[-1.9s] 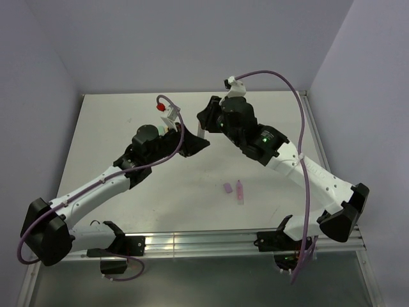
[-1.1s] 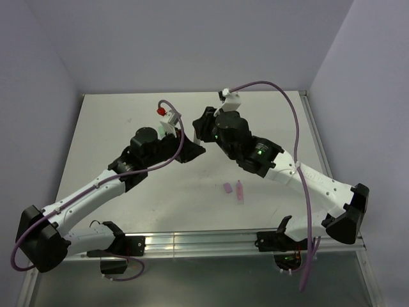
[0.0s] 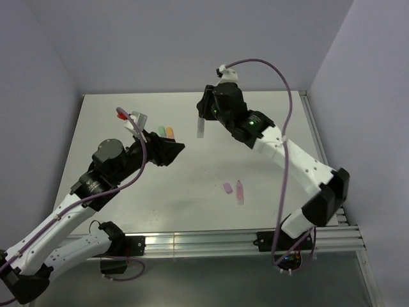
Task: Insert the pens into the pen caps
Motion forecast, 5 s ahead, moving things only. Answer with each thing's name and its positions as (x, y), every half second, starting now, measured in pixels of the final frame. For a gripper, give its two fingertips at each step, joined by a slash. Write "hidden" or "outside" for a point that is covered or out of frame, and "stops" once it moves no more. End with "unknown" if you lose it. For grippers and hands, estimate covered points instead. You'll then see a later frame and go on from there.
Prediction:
grey highlighter with orange cap: (201, 124) (186, 134) (184, 137) stops
robot's left gripper: (175, 140)/(184, 144) (166, 138)/(177, 140) (163, 136)/(174, 139) (162, 135)/(172, 138) (161, 136)/(172, 138) (162, 136)/(172, 138) (164, 137)/(174, 139) (165, 137)/(175, 140) (166, 138)/(176, 140) stops
robot's right gripper: (199, 105)/(204, 105) (179, 127)/(183, 127) (174, 124)/(179, 123) (179, 127)/(183, 126) (179, 126)/(187, 126) (213, 111)/(221, 112) (242, 175)/(250, 176) (236, 180)/(245, 181) (234, 187)/(243, 188) (236, 186)/(241, 186) (238, 186)/(243, 186)

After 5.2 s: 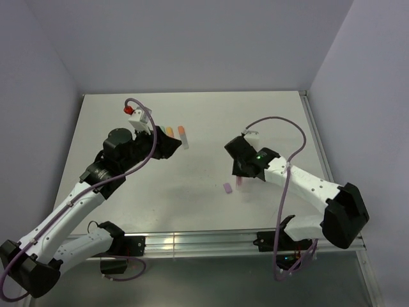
pink highlighter pen: (239, 178) (217, 150) (197, 131) (191, 137) (189, 140) (188, 142) (185, 145) (184, 146) stops
robot's left gripper: (171, 140)/(180, 141) (184, 140)/(192, 141) (187, 142)/(195, 142) (188, 142)/(196, 142) (192, 142)/(193, 142) (192, 145)/(194, 145) (190, 157)/(192, 158) (187, 155)/(189, 156) stops
robot's right gripper: (238, 170)/(243, 171) (218, 127)/(224, 128) (193, 120)/(199, 121) (186, 124)/(191, 125) (183, 127)/(189, 128) (185, 126)/(193, 127) (216, 135)/(227, 136) (229, 181)/(230, 181) (222, 193)/(222, 193) (223, 195)/(223, 195) (228, 191)/(228, 191)

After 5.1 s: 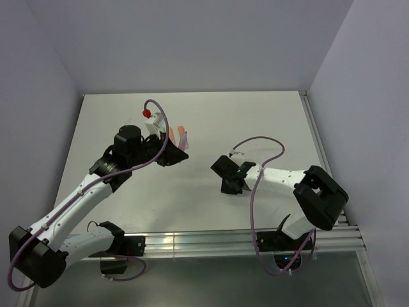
pink highlighter pen: (182, 146) (182, 147) (182, 148) (183, 148) (183, 148) (183, 148) (183, 148) (183, 148) (183, 148) (183, 148) (200, 139)
purple pen cap: hidden hidden hidden (230, 185) (232, 184) (231, 184) (231, 184) (231, 184) (231, 184) (231, 184) (231, 127)
robot's left gripper: (186, 155)/(187, 155) (186, 155)/(187, 156) (186, 156)/(188, 157) (186, 156)/(188, 157) (186, 157)/(188, 157) (187, 156)/(188, 157) (187, 157)/(188, 158) (187, 157)/(188, 158) (187, 157)/(188, 158) (187, 157)/(189, 158) (201, 145)/(202, 145)
robot's right gripper: (228, 190)/(228, 190) (232, 189)/(232, 189) (235, 187)/(235, 187) (238, 185)/(238, 185) (237, 182)/(237, 182) (241, 173)/(244, 173) (231, 172)/(239, 174) (229, 179)/(237, 180) (227, 181)/(236, 182) (229, 181)/(233, 182) (226, 111)/(231, 112)

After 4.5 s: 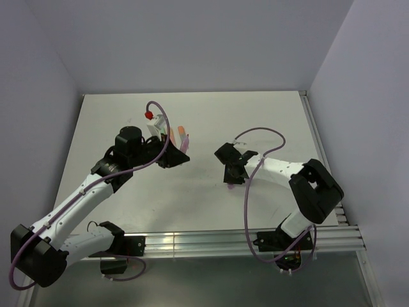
pink highlighter pen: (183, 148) (201, 138) (212, 136) (216, 136) (216, 136) (216, 136) (214, 136) (209, 135) (205, 137) (203, 138) (200, 140)
purple pen cap: (231, 184) (231, 122) (229, 114) (223, 116) (220, 117) (218, 119) (216, 123) hidden hidden (204, 129) hidden
robot's left gripper: (187, 157)/(189, 158) (203, 145)/(205, 145) (218, 143)/(220, 144) (220, 144)/(222, 145) (220, 145)/(222, 145) (220, 145)/(222, 146) (219, 145)/(220, 146) (213, 143)/(215, 143) (209, 144)/(210, 144) (207, 146)/(208, 146) (205, 148)/(206, 149)
robot's right gripper: (229, 181)/(233, 181) (227, 109)/(232, 110) (229, 107)/(233, 108) (220, 110)/(225, 112) (217, 112)/(222, 113) (215, 114)/(220, 115) (213, 118)/(218, 119) (207, 118)/(212, 119) (202, 120)/(207, 120) (201, 122)/(206, 123) (198, 125)/(203, 126)

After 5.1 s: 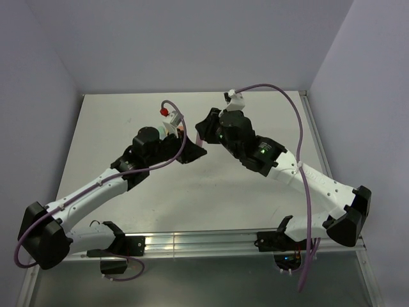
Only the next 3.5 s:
robot's left gripper: (204, 149)/(205, 149) (201, 149)/(202, 150) (202, 146)/(204, 147) (195, 132)/(202, 135) (173, 132)/(184, 134) (167, 132)/(179, 135) (167, 133)/(178, 136) (163, 134)/(174, 136)
robot's right gripper: (197, 127)/(201, 128) (194, 129)/(199, 129) (196, 124)/(201, 124) (207, 109)/(212, 110) (201, 122)/(206, 122) (195, 125)/(199, 125) (193, 125)/(203, 124) (208, 94)/(229, 97)

